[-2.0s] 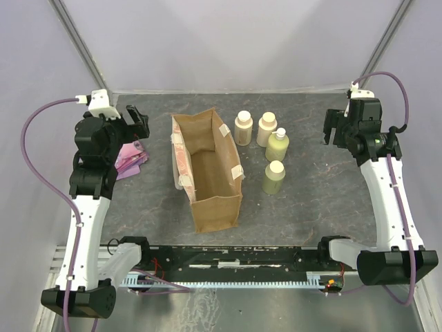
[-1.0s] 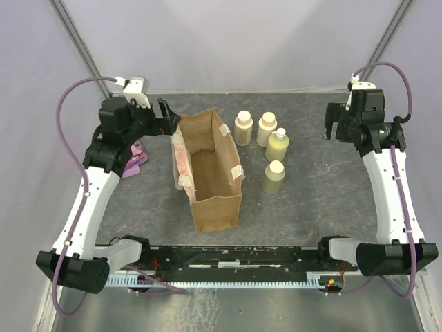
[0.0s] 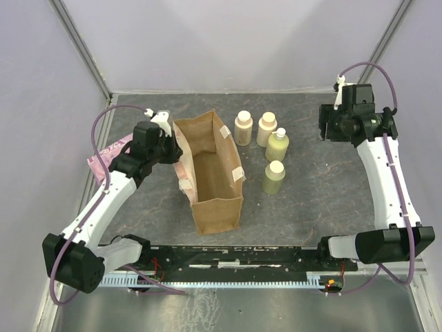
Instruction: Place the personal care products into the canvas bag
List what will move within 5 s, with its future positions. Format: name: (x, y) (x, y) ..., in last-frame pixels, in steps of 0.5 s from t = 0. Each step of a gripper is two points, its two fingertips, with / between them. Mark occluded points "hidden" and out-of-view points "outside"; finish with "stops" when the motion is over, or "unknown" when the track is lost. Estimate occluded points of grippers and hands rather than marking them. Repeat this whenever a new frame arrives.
brown canvas bag: (210, 173) (211, 183) (211, 188) (212, 188) (213, 187) (213, 187) (213, 185) stops
yellow-green pump bottle: (277, 146) (277, 146) (277, 146) (277, 146) (277, 146) (277, 146) (277, 146) (277, 146) (281, 124) (248, 102) (225, 109)
robot's left gripper: (179, 152)/(182, 152) (181, 162)/(183, 162) (178, 166)/(181, 166) (180, 165)/(182, 165) (181, 164)/(183, 164) (180, 163)/(183, 163) (181, 162)/(183, 162) (181, 161)/(183, 161) (183, 160)/(185, 160) stops
robot's right gripper: (318, 136)/(338, 136) (291, 130)/(311, 128) (277, 130)/(296, 127) (277, 136)/(296, 125) (273, 143)/(286, 131) (275, 141)/(282, 133) (276, 140)/(281, 134) (276, 140)/(281, 136) (280, 120)/(286, 115) (252, 94)/(258, 88) (231, 100)/(236, 94)

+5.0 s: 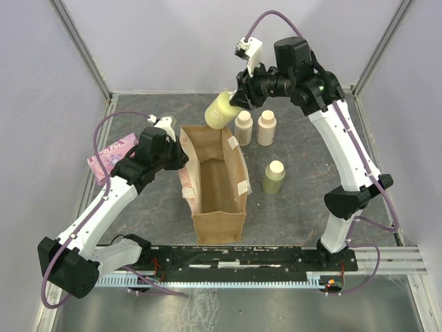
brown canvas bag: (215, 183) (214, 183) (214, 184) (214, 184) (216, 181) (217, 179) (218, 177) stops
yellow-green pump bottle: (224, 109) (220, 140) (210, 158) (211, 161) (206, 157) (206, 157) (206, 156) stops
robot's right gripper: (230, 101)/(234, 95) (221, 128)/(225, 122) (207, 149)/(210, 142) (206, 157)/(209, 150) (202, 151)/(206, 145) (200, 149)/(209, 136) (206, 142)/(219, 122) (254, 88)/(278, 79) (260, 114)/(282, 107) (258, 122)/(278, 116) (258, 129)/(278, 122)

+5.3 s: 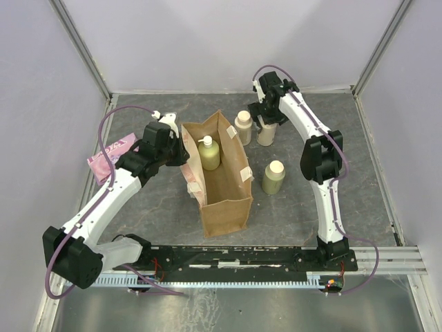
brown canvas bag: (218, 174) (218, 174) (218, 173) (218, 173) (219, 172) (220, 172) (221, 172) (222, 172) (224, 172) stops
pinkish-beige capped bottle: (267, 129) (267, 129) (271, 127) (277, 118) (259, 123) (241, 128) (227, 134) (229, 147) (226, 156) (223, 162) (223, 163)
robot's right gripper: (259, 132)/(278, 125) (259, 131)/(272, 126) (260, 131)/(274, 125) (269, 118)/(285, 111) (264, 75)/(282, 68) (236, 101)/(249, 90) (223, 135)/(236, 123) (217, 152)/(231, 140) (217, 161)/(231, 150) (216, 167)/(229, 155) (215, 166)/(228, 154)

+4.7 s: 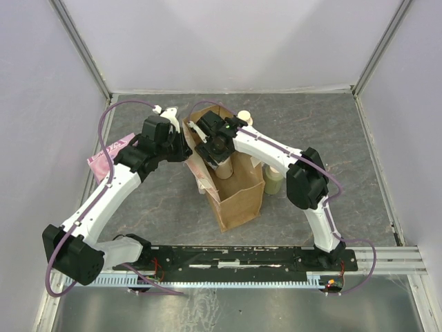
beige capped bottle: (243, 128) (243, 128) hidden (243, 128) (243, 128) (243, 128) (244, 128) (244, 128) (244, 128) (256, 123) (256, 98)
robot's right gripper: (215, 166)/(228, 154) (215, 165)/(229, 150) (211, 140)/(229, 123) (238, 100)/(261, 93) (236, 120)/(257, 114) (233, 134)/(252, 126) (233, 130)/(252, 121) (235, 131)/(251, 123) (235, 131)/(250, 123) (248, 126)/(264, 118) (251, 94)/(270, 86)

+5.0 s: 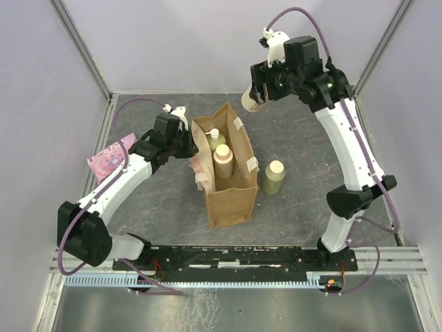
beige capped bottle: (256, 96) (225, 123) (225, 155) (229, 166) (230, 174) (229, 178) stops
robot's left gripper: (195, 150)/(198, 150) (194, 152)/(197, 152) (192, 154)/(194, 154) (190, 156)/(193, 156) (190, 156)/(193, 157) (190, 157)/(192, 157) (190, 157)/(192, 157) (191, 158)/(193, 158) stops
robot's right gripper: (251, 94)/(269, 86) (225, 122)/(239, 110) (224, 162)/(238, 150) (225, 170)/(239, 158) (223, 175)/(237, 164) (221, 179)/(234, 168) (221, 180)/(235, 169) (216, 158)/(234, 142) (255, 125)/(280, 117) (267, 150)/(292, 147) (265, 168)/(289, 166)

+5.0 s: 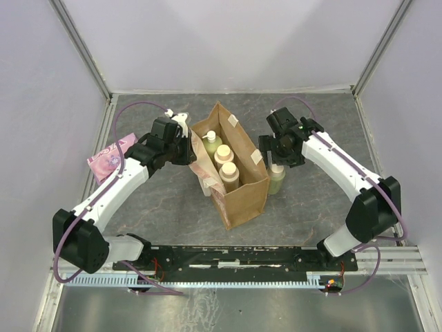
green bottle with cream cap: (274, 178) (274, 178) (274, 177) (275, 157) (269, 114) (262, 135) (256, 156) (251, 172) (246, 177) (241, 181) hidden
robot's left gripper: (193, 158)/(196, 158) (193, 158)/(196, 158) (193, 158)/(196, 158) (194, 158)/(196, 158) (195, 156)/(197, 157) (195, 155)/(197, 155) (194, 153)/(196, 153) (192, 151)/(194, 151) (191, 151)/(193, 151) stops
robot's right gripper: (265, 168)/(289, 166) (264, 176)/(285, 174) (265, 177)/(283, 175) (266, 166)/(284, 162) (256, 99)/(276, 93) (237, 125)/(254, 117) (235, 162)/(251, 150) (242, 182)/(257, 170) (234, 188)/(249, 175) (232, 197)/(246, 185) (231, 201)/(245, 189)

